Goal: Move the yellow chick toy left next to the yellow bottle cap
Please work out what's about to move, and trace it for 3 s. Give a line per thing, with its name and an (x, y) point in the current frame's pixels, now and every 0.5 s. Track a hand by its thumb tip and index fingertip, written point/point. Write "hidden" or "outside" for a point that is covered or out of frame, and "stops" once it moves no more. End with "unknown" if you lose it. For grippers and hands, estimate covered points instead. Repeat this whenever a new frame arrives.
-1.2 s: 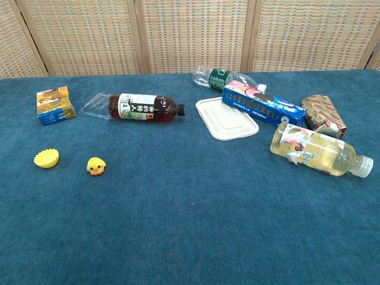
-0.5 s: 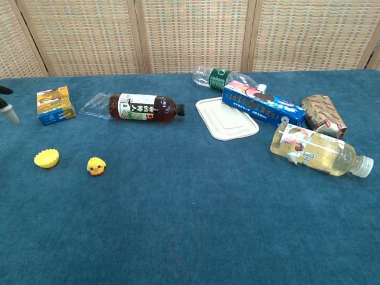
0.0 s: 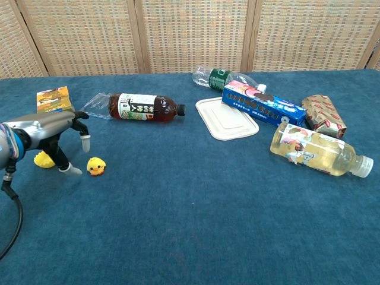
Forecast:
yellow chick toy: (96, 166) (96, 166) (96, 166) (81, 146) (50, 138) (38, 150) (44, 152)
silver and black robot hand: (80, 173)/(86, 151) (96, 175)/(100, 156) (96, 174)/(99, 157) (81, 154)/(84, 137) (50, 146)/(54, 129) (37, 158)/(41, 141) (43, 159)/(47, 143)

